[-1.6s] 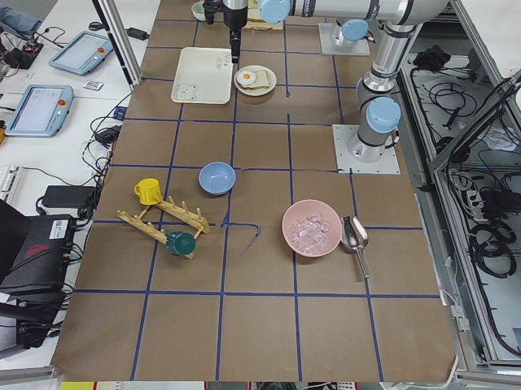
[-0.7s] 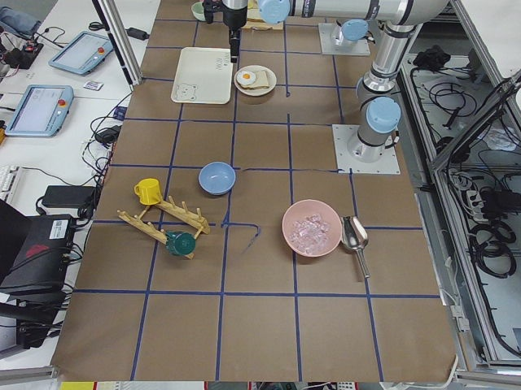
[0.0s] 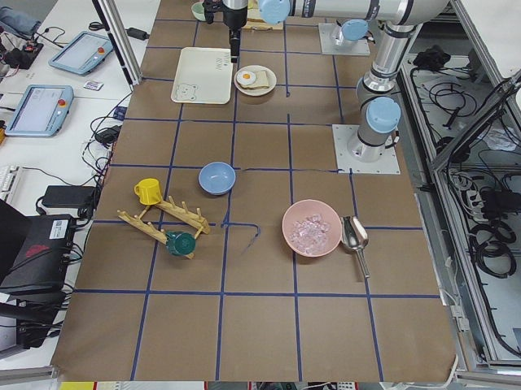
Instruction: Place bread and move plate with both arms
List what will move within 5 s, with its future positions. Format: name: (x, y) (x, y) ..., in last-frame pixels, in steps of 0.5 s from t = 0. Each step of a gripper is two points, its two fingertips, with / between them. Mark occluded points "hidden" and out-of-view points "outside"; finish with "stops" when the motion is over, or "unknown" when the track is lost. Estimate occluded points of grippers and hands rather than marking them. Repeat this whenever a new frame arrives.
robot's right gripper: outside outside outside outside outside outside outside (241, 3)/outside (243, 12)/(247, 2) (243, 17)/(247, 8) (245, 20)/(248, 13)

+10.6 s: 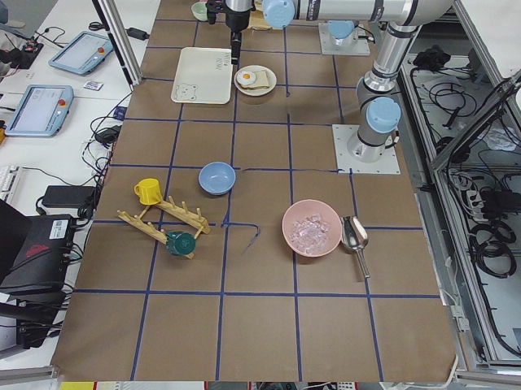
plain bread slice: (258, 10) (257, 20) (255, 30) (254, 41) (255, 56) (256, 69) (254, 71) stops
robot's left gripper: (235, 66)/(234, 49) (235, 66)/(235, 49) (235, 65)/(234, 49) (235, 65)/(234, 49) (235, 65)/(234, 49) (234, 65)/(234, 49) (234, 65)/(234, 48) (235, 65)/(234, 48) (236, 66)/(235, 50) (239, 76)/(238, 60) (252, 97)/(250, 81)
robot's right gripper: (254, 10)/(254, 9) (248, 1)/(248, 0) (244, 18)/(245, 17) (249, 45)/(250, 44) (251, 64)/(252, 64) (253, 69)/(253, 68) (251, 71)/(252, 70) (242, 69)/(249, 57) (228, 28)/(235, 19) (240, 0)/outside outside

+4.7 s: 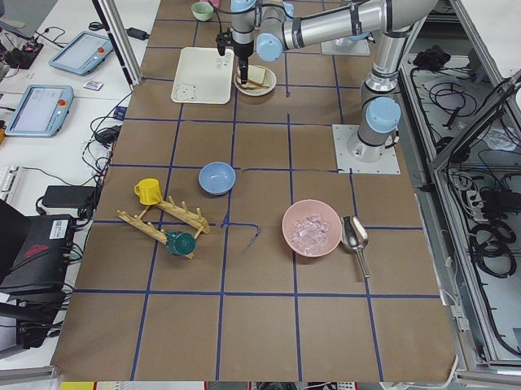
round cream plate: (256, 80) (256, 80) (256, 80) (254, 79) (252, 77) (249, 75) (233, 65) (215, 54) (205, 56) (200, 66) (199, 70)
bread slice with fried egg: (253, 79) (253, 79) (253, 79) (252, 78) (250, 76) (248, 74) (232, 64) (214, 53) hidden hidden hidden
robot's left gripper: (244, 84)/(243, 68) (255, 99)/(253, 83) (257, 101)/(254, 86) (258, 100)/(257, 90) (260, 93)/(259, 92) (253, 89)/(253, 88) (244, 82)/(244, 81) (223, 69)/(223, 68) (206, 72)/(205, 71) (202, 79)/(202, 78) (202, 83)/(202, 82)

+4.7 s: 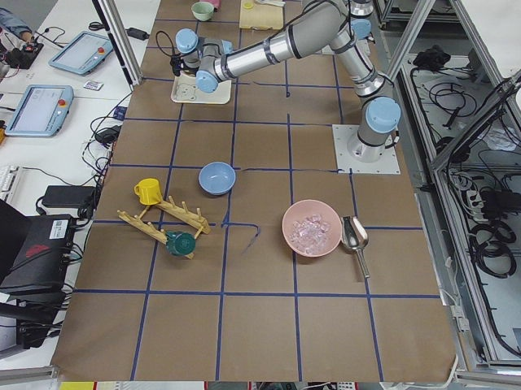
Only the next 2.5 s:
robot's left gripper: (202, 81)/(202, 80) (203, 84)/(203, 83) (202, 85)/(200, 74) (206, 71)/(205, 52) (224, 57)/(227, 42) (234, 57)/(237, 41)

